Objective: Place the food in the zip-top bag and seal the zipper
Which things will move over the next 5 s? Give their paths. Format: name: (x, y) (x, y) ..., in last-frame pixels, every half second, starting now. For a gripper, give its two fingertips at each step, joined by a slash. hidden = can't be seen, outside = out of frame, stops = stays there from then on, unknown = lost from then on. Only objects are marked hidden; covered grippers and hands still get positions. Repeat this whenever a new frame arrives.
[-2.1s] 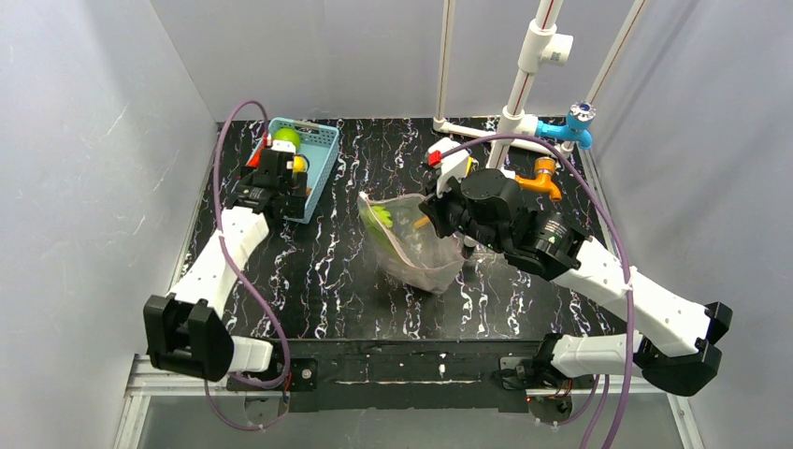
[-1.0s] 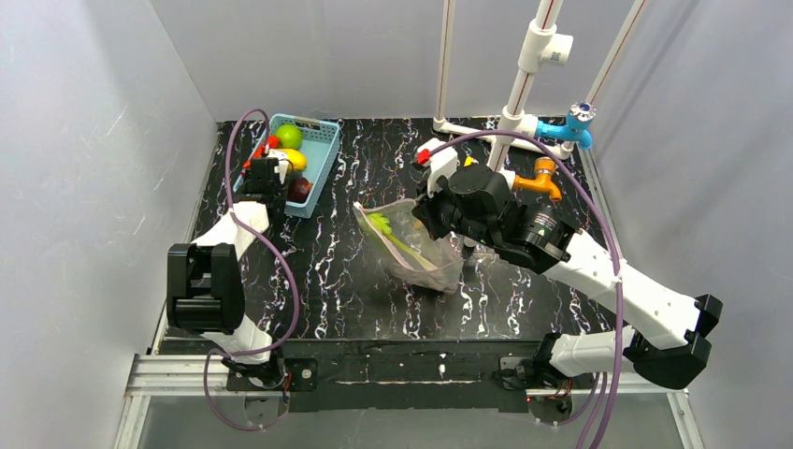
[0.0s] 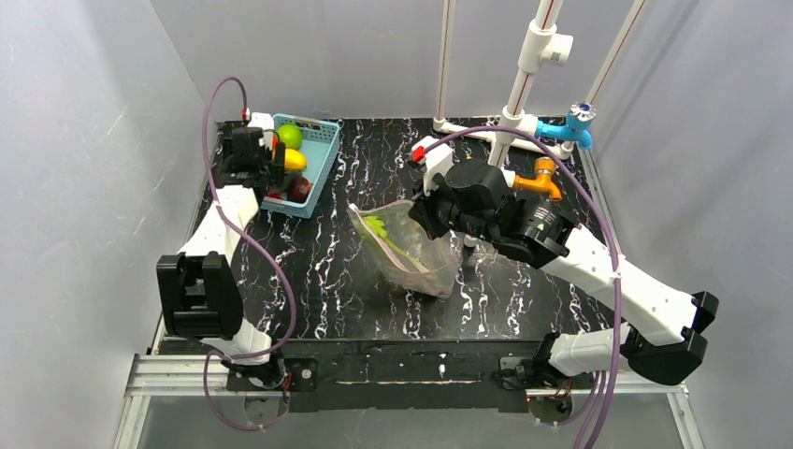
blue plastic basket: (292, 165) (292, 165) (288, 170) (282, 177) stops
clear zip-top bag: (408, 247) (406, 245) (405, 248) (407, 251) (406, 251) (412, 251) (413, 255) (412, 262) (409, 266) stops
green celery stalk: (394, 242) (392, 245) (391, 251) (392, 254) (385, 248) (392, 248) (395, 253) (395, 262) (393, 272) (391, 281) (397, 278)
gray toy fish: (278, 186) (278, 186) (280, 190) (286, 185) (305, 175) (365, 208) (371, 239) (373, 263) (381, 269) (389, 275) (399, 285)
green lime: (287, 136) (287, 136) (278, 143) (265, 153) stops
yellow mango: (289, 159) (289, 159) (284, 165) (278, 173) stops
robot's left gripper: (235, 170)/(268, 173) (248, 183)/(279, 188) (264, 195)/(272, 196) (272, 200)/(276, 199) (300, 196)/(303, 196) (339, 230)/(340, 234) (341, 256)/(343, 260) (338, 265)/(339, 270) (349, 262)/(350, 267) (367, 264)/(368, 269) (365, 246)/(373, 281)
robot's right gripper: (410, 211)/(410, 211) (404, 211)/(404, 211) (405, 214)/(405, 214) (406, 218)/(406, 218) (406, 212)/(406, 212) (403, 207)/(403, 207) (405, 223)/(405, 223) (399, 234)/(399, 234) (384, 243)/(384, 243) (379, 246)/(379, 246) (382, 250)/(382, 250)

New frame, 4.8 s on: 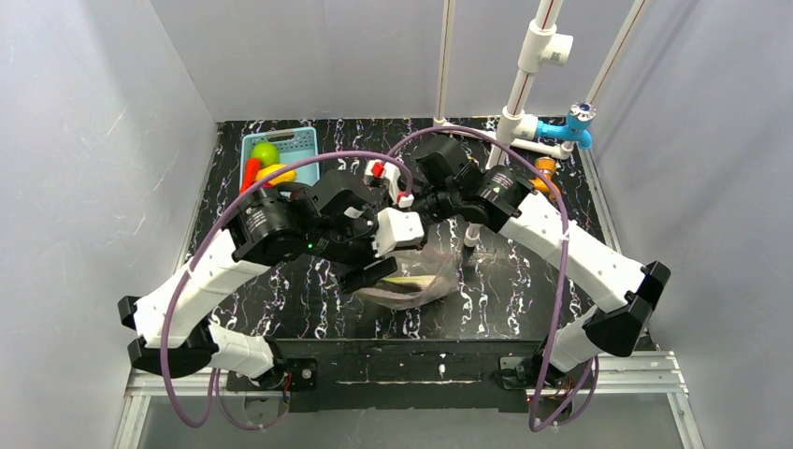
clear zip-top bag: (406, 273) (409, 266) (412, 259) (420, 265) (431, 273) (429, 272) (416, 260) (408, 257) stops
green celery stalk: (396, 282) (399, 274) (401, 266) (408, 269) (416, 278) (419, 275) (408, 268) stops
robot's left gripper: (369, 256)/(375, 284) (331, 231)/(349, 264) (251, 220)/(292, 231) (290, 220)/(335, 223) (252, 204)/(289, 187) (276, 188)/(309, 177) (288, 197)/(319, 185) (286, 200)/(313, 186) (275, 193)/(302, 180) (289, 207)/(312, 196) (290, 205)/(309, 197)
robot's right gripper: (380, 249)/(380, 249) (384, 246)/(384, 246) (404, 223)/(404, 223) (419, 233)/(419, 233) (424, 236)/(424, 236) (420, 235)/(420, 235) (409, 225)/(409, 225) stops

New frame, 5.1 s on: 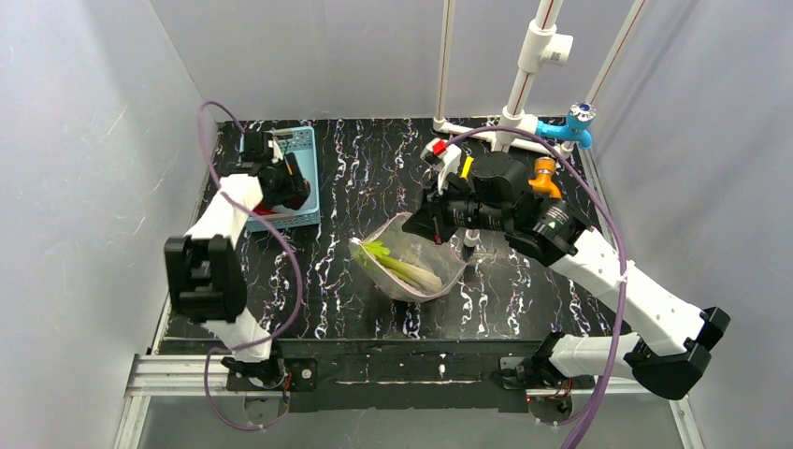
clear zip-top bag: (408, 258) (404, 247) (410, 240) (415, 235) (413, 237) (412, 239) stops
green celery stalk: (403, 265) (388, 245) (392, 237) (396, 233) (395, 234) stops
dark red apple: (296, 192) (328, 173) (375, 196) (415, 222) (418, 236) (422, 249) (426, 262) stops
robot's left gripper: (285, 200)/(306, 193) (311, 181)/(326, 180) (401, 226)/(410, 235) (394, 221)/(412, 235) (366, 216)/(395, 228) (296, 211)/(332, 219) (246, 206)/(294, 204) (223, 185)/(262, 173) (227, 191)/(256, 185) (235, 192)/(253, 189) (237, 190)/(248, 187)
robot's right gripper: (403, 225)/(403, 225) (401, 211)/(401, 211) (402, 203)/(402, 203) (404, 201)/(404, 201) (404, 204)/(404, 204) (405, 207)/(405, 207) stops

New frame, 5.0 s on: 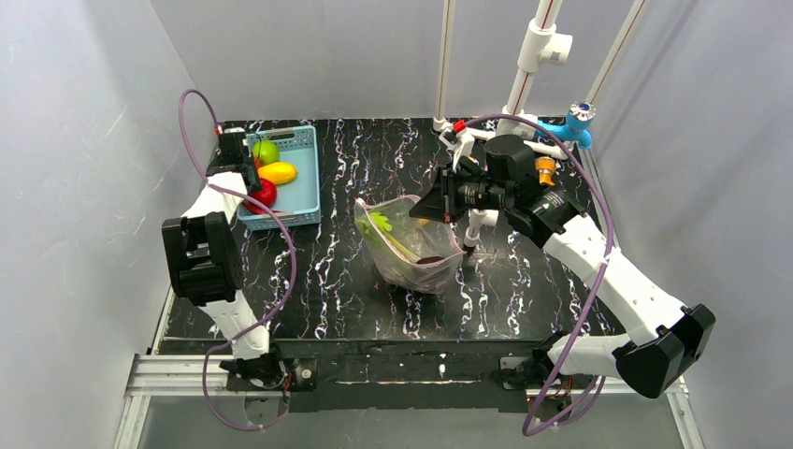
orange carrot: (252, 175) (253, 174) hidden hidden (300, 159) (350, 197) (370, 230) (383, 229) (390, 235) (394, 245) (394, 245)
robot's left gripper: (237, 190)/(248, 188) (241, 188)/(250, 186) (248, 175)/(254, 174) (267, 175)/(274, 175) (277, 170)/(284, 170) (318, 214)/(322, 219) (332, 237)/(334, 243) (348, 236)/(351, 240) (360, 227)/(364, 230) (351, 209)/(367, 219) (274, 192)/(309, 196)

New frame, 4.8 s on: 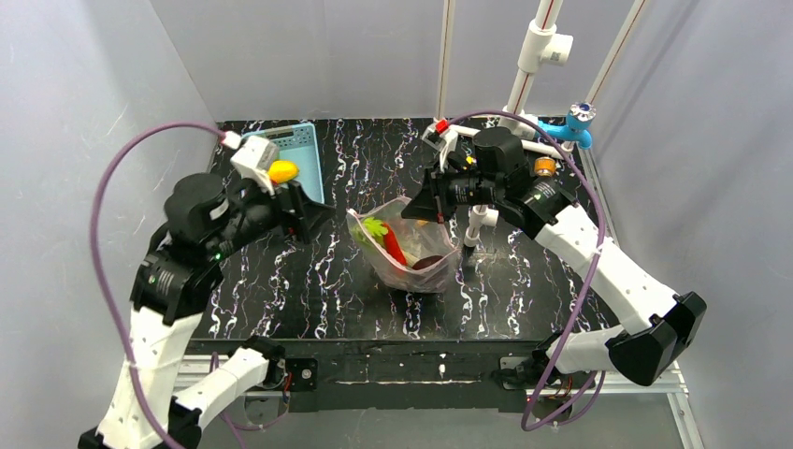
red tomato: hidden hidden (264, 193) (264, 193) (264, 194) (264, 195) (270, 189) (295, 159) (311, 185) (387, 220) (405, 239)
robot's left gripper: (307, 196)/(335, 208) (245, 195)/(288, 189) (234, 188)/(268, 174) (252, 203)/(279, 192) (248, 191)/(278, 180) (249, 200)/(277, 191) (256, 198)/(284, 190) (284, 172)/(315, 169) (301, 187)/(326, 197) (394, 228)/(405, 246) (392, 226)/(410, 242)

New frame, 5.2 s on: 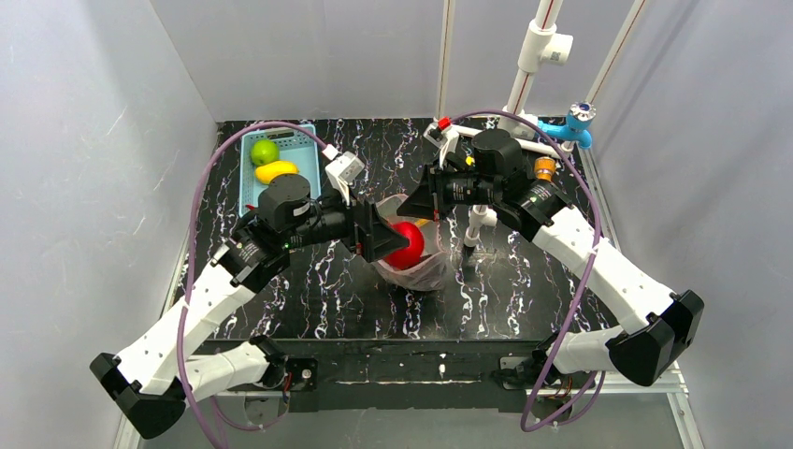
blue plastic basket: (281, 175) (281, 175) (281, 175) (281, 175) (281, 175) (281, 175) (280, 179) (276, 196) stops
red tomato: (404, 244) (408, 259) (411, 261) stops
red chili pepper: (264, 210) hidden hidden hidden (264, 210) (264, 210) (264, 214) (264, 234) (274, 234) (283, 217) (278, 191)
green lime: (265, 153) (265, 153) (265, 153) (265, 153) (265, 153) (268, 154) (263, 158) (256, 174) (255, 179) stops
yellow mango: (276, 172) (276, 172) (276, 172) (276, 172) (276, 173) (279, 176) (279, 179) (272, 193) (270, 196) (268, 198) (265, 201)
robot's left gripper: (388, 223)/(409, 242) (379, 218)/(403, 239) (284, 188)/(326, 202) (251, 209)/(295, 202) (255, 211)/(275, 180) (262, 205)/(273, 172) (267, 216)/(279, 187) (255, 244)/(269, 221) (261, 243)/(267, 232) (258, 221)/(259, 219) (252, 179)/(254, 177)

